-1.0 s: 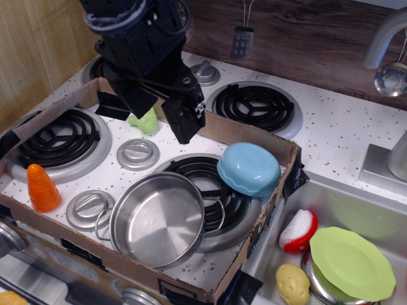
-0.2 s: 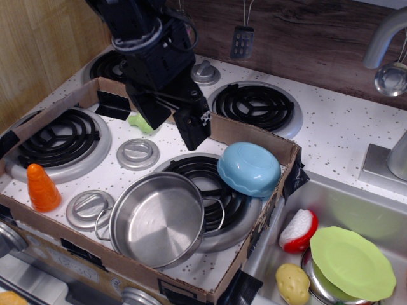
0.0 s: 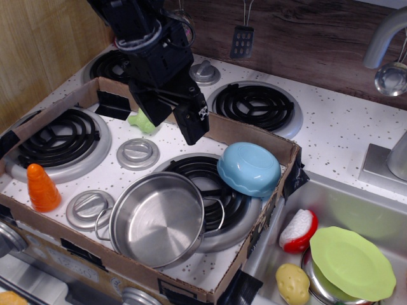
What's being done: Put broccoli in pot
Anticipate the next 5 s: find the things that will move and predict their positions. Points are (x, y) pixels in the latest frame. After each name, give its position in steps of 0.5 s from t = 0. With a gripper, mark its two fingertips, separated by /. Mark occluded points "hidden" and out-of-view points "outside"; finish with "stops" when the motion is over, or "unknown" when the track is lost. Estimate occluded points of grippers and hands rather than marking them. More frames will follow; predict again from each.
green toy broccoli: (144, 119) (144, 119) (144, 119) (144, 119) (144, 119) (145, 118) (151, 114) (156, 111) (151, 118) (147, 144) (153, 175)
black robot gripper: (156, 125)/(192, 143) (140, 107)/(172, 121) (130, 112)/(163, 124) (128, 115)/(164, 121) (123, 118)/(160, 121) (125, 119)/(163, 122) (131, 114)/(168, 119) (137, 109)/(174, 117) (130, 116)/(169, 123) (125, 143)/(166, 150) (129, 163)/(176, 172)

